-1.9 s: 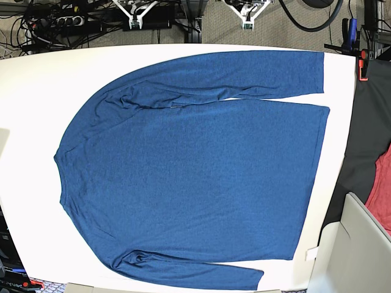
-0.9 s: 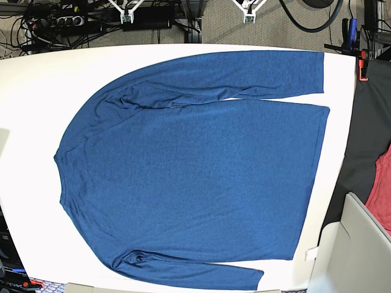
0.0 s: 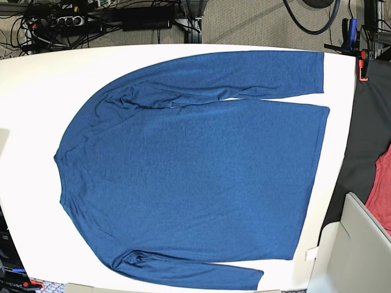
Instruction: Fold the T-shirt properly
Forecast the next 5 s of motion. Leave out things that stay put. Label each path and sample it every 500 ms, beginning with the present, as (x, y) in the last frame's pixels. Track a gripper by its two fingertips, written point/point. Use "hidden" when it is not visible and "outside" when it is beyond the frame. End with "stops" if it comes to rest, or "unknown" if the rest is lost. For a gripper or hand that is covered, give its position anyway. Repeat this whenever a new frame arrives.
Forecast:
robot's left gripper: outside outside (313, 24)/(312, 24) (311, 60)/(309, 60) (330, 83)/(321, 85) (324, 78)/(309, 79) (338, 70)/(323, 73) (334, 71)/(316, 76) (314, 75)/(310, 76) (313, 78)/(309, 78) (311, 77)/(307, 77)
robot's right gripper: outside outside (62, 33)/(61, 33) (52, 65)/(50, 66) (58, 92)/(50, 92) (72, 93)/(65, 94) (70, 92)/(62, 93) (69, 92)/(62, 94) (64, 94)/(57, 95) (82, 106)/(67, 105) (98, 116)/(86, 112)

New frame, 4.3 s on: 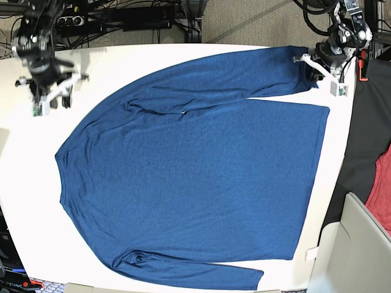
blue long-sleeved T-shirt: (197, 170) (197, 170) (197, 170) (179, 157) (169, 150) (169, 150) (169, 150) (169, 150) (169, 150) (166, 161) (167, 167)
robot's left gripper: (313, 78)/(309, 78) (311, 77)/(307, 77) (311, 77)/(307, 77) (308, 70)/(304, 69) (305, 75)/(301, 75) (311, 68)/(297, 67) (305, 59)/(290, 59) (287, 67)/(282, 66) (294, 74)/(293, 74) (295, 110)/(294, 109) (297, 129)/(296, 129)
robot's right gripper: (72, 103)/(60, 104) (97, 110)/(83, 108) (95, 123)/(91, 121) (58, 93)/(57, 93) (54, 90)/(53, 89) (55, 93)/(54, 92) (55, 93)/(54, 92) (55, 93)/(54, 92) (55, 93)/(55, 92) (56, 97)/(55, 97) (59, 111)/(59, 110)

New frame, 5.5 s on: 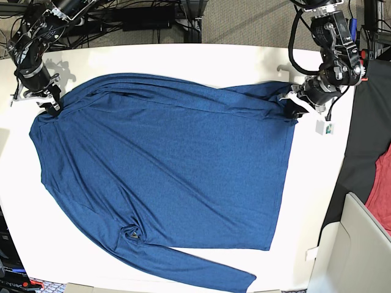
blue long-sleeved T-shirt: (167, 167) (166, 167) (166, 167) (166, 168) (167, 177) (168, 186) (169, 193) (170, 198) stops
robot's left gripper: (291, 113)/(287, 114) (301, 97)/(286, 97) (290, 96)/(276, 97) (273, 97)/(272, 98) (294, 110)/(292, 110) (295, 141)/(294, 141) (295, 160)/(293, 160) (295, 172)/(293, 172) (294, 161)/(286, 164) (301, 149)/(293, 151) (291, 141)/(279, 145)
robot's right gripper: (62, 112)/(61, 111) (63, 109)/(62, 108) (63, 109)/(62, 108) (62, 109)/(61, 108) (55, 118)/(55, 117) (60, 142)/(60, 141) (63, 164)/(63, 163) (60, 176)/(59, 175) (60, 170)/(58, 161) (34, 151)/(30, 142) (35, 143)/(31, 135)

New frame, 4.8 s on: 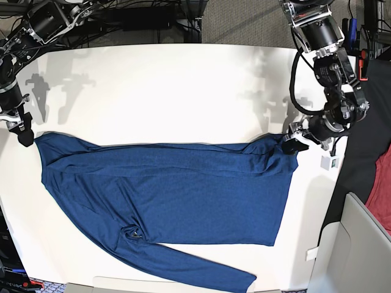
blue long-sleeved T-shirt: (170, 197) (170, 197) (170, 197) (170, 197) (170, 197) (170, 197) (170, 196) (164, 178) (159, 160) (155, 145) (153, 142)
robot's left gripper: (295, 146)/(284, 149) (286, 147)/(275, 151) (291, 152)/(280, 156) (290, 144)/(281, 149) (276, 148)/(275, 148) (276, 147)/(275, 148) (281, 144)/(279, 145) (288, 127)/(287, 127) (294, 95)/(292, 95) (306, 76)/(305, 76) (309, 112)/(308, 112)
robot's right gripper: (34, 144)/(30, 136) (36, 143)/(31, 134) (36, 142)/(31, 133) (36, 142)/(31, 134) (33, 128)/(29, 120) (48, 146)/(44, 137) (61, 143)/(60, 142) (42, 116)/(42, 115) (44, 85)/(44, 85) (38, 70)/(38, 70) (32, 73)/(32, 73)

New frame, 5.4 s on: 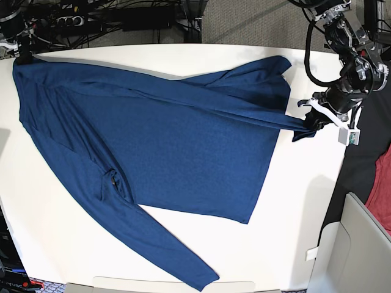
robot's left gripper: (311, 125)/(309, 125) (304, 93)/(301, 93) (296, 82)/(290, 81) (289, 75)/(284, 75) (284, 62)/(279, 63) (277, 66)/(272, 67) (293, 76)/(292, 76) (288, 71)/(283, 72) (279, 67)/(268, 68) (276, 65)/(266, 67) (259, 70)/(258, 70)
robot's right gripper: (31, 66)/(31, 65) (31, 65)/(32, 60) (38, 59)/(37, 54) (39, 60)/(37, 55) (39, 61)/(37, 56) (39, 61)/(37, 56) (38, 61)/(36, 56) (37, 63)/(36, 58) stops

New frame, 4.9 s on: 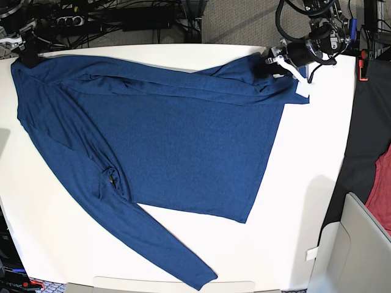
robot's left gripper: (258, 70)/(257, 70) (288, 76)/(287, 76) (293, 79)/(292, 79) (297, 109)/(297, 109) (300, 101)/(300, 102) (315, 101)/(307, 103) (320, 142)/(311, 143) (291, 178)/(282, 181) (271, 196)/(256, 197) (266, 209)/(251, 209) (273, 203)/(257, 202)
robot's right gripper: (37, 64)/(35, 60) (36, 65)/(35, 61) (34, 69)/(32, 65) (32, 76)/(31, 71) (29, 76)/(28, 71) (29, 75)/(28, 70) (17, 99)/(14, 95) (55, 164)/(48, 163) (67, 179)/(58, 179) (66, 178)/(57, 178) (61, 167)/(52, 165)

